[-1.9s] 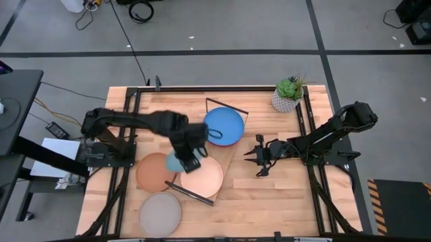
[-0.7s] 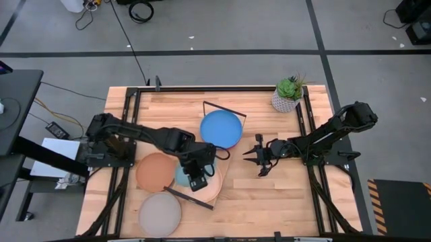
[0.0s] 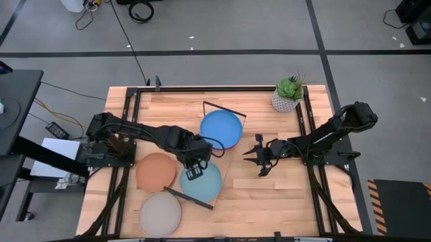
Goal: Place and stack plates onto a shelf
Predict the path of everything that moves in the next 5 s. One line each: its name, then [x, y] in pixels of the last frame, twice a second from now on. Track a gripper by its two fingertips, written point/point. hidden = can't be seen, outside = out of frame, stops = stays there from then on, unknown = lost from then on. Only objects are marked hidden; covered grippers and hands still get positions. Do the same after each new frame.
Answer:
teal plate: [201, 180] [201, 181] [201, 181] [201, 181] [201, 181] [201, 181] [210, 183] [216, 184] [216, 185] [216, 185] [209, 184]
terracotta plate: [156, 172] [156, 172] [156, 172] [156, 172] [156, 172] [156, 171] [165, 164] [177, 161] [191, 164] [203, 166] [204, 168]
robot's left gripper: [193, 160]/[194, 162] [194, 157]/[195, 159] [189, 157]/[189, 159] [169, 155]/[169, 157] [155, 152]/[158, 157] [152, 152]/[154, 154] [150, 150]/[150, 151] [162, 140]/[163, 140] [187, 153]/[187, 153] [193, 148]/[193, 148] [193, 149]/[193, 150]
robot's right gripper: [243, 159]/[243, 155] [244, 159]/[243, 155] [244, 159]/[243, 155] [244, 159]/[243, 155] [243, 159]/[243, 155] [243, 159]/[243, 155] [243, 159]/[243, 155] [243, 159]/[243, 155] [250, 177]/[248, 173] [243, 187]/[241, 184] [233, 193]/[231, 189]

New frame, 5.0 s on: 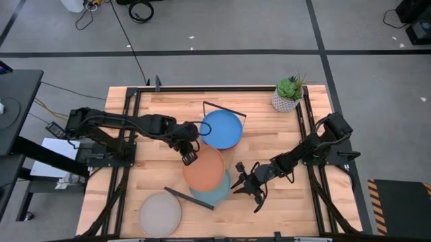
terracotta plate: [204, 168] [202, 175] [203, 179] stops
gray plate: [160, 214] [160, 214] [160, 214] [160, 214] [160, 214] [160, 214] [160, 214] [160, 214] [160, 215] [162, 217] [178, 201]
robot's left gripper: [193, 149]/[193, 150] [191, 156]/[191, 157] [191, 158]/[193, 162] [200, 160]/[200, 166] [171, 196]/[173, 202] [151, 202]/[155, 207] [148, 204]/[152, 208] [145, 199]/[149, 203] [144, 199]/[147, 202] [146, 208]/[146, 208] [167, 209]/[167, 210]
robot's right gripper: [233, 193]/[231, 189] [229, 188]/[227, 184] [229, 188]/[227, 184] [229, 186]/[227, 182] [231, 182]/[230, 178] [235, 190]/[233, 186] [238, 196]/[236, 193] stops

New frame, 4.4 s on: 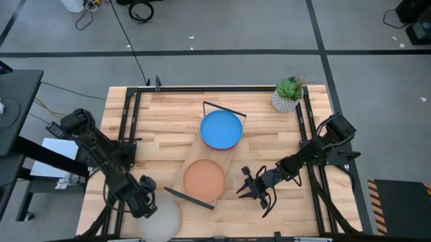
gray plate: [159, 220] [175, 204] [191, 188] [207, 172] [206, 178] [205, 182] [204, 182] [204, 182] [201, 180] stops
robot's left gripper: [145, 204]/[145, 205] [163, 213]/[163, 213] [178, 191]/[178, 192] [191, 161]/[191, 161] [192, 165]/[192, 165] [189, 170]/[190, 170] [186, 164]/[189, 167] [187, 162]/[190, 165] [193, 162]/[195, 165] [197, 153]/[198, 158] [190, 148]/[190, 148]
robot's right gripper: [239, 198]/[237, 194] [239, 198]/[237, 194] [239, 198]/[237, 194] [239, 198]/[237, 194] [239, 198]/[237, 194] [239, 198]/[237, 194] [240, 202]/[237, 199] [233, 202]/[231, 198] [223, 194]/[222, 189] [242, 176]/[241, 173] [255, 162]/[255, 160]

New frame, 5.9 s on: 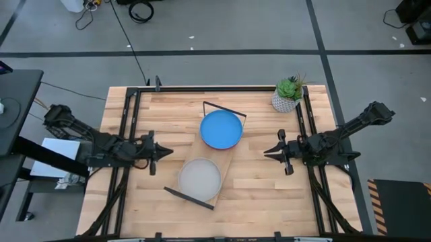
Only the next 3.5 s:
robot's left gripper: [173, 151]/[173, 151] [170, 156]/[170, 156] [162, 168]/[162, 168] [158, 170]/[158, 171] stops

